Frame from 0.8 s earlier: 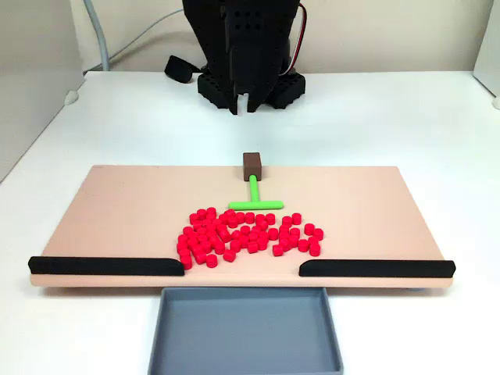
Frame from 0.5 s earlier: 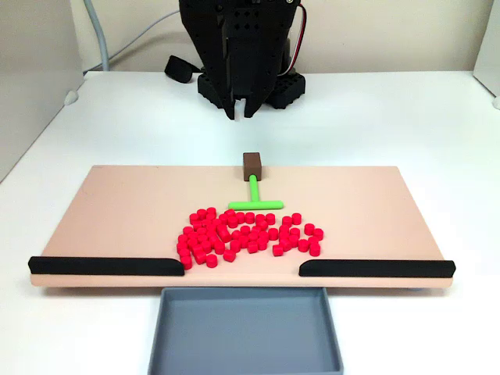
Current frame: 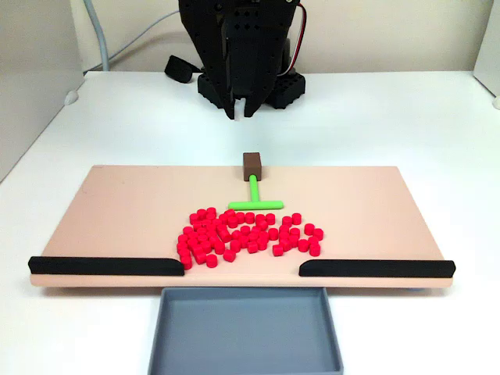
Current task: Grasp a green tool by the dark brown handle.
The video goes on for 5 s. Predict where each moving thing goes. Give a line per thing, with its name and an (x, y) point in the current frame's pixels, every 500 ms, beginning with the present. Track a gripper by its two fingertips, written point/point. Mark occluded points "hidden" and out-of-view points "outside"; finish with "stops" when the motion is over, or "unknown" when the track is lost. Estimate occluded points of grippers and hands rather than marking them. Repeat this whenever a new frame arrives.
black robot gripper: (233, 120)/(248, 117) (233, 120)/(248, 117) (233, 120)/(248, 117) (234, 120)/(248, 117) (234, 121)/(253, 119) (234, 125)/(265, 124) (234, 128)/(280, 128) (234, 130)/(288, 129) (230, 140)/(283, 139) (226, 152)/(279, 151) (231, 157)/(282, 156)

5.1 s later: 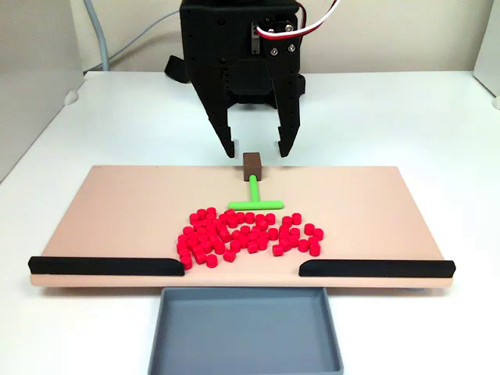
green T-shaped tool with brown handle: (254, 184) (254, 184) (254, 184) (254, 184) (254, 184) (252, 184) (250, 174) (248, 149) (248, 138) (251, 138) (252, 138)
black robot gripper: (232, 158)/(283, 157) (234, 165)/(280, 164) (234, 166)/(277, 166) (234, 167)/(273, 167) (234, 169)/(270, 169) (235, 169)/(265, 169) (234, 160)/(264, 159) (233, 134)/(264, 133) (233, 123)/(265, 123) stops

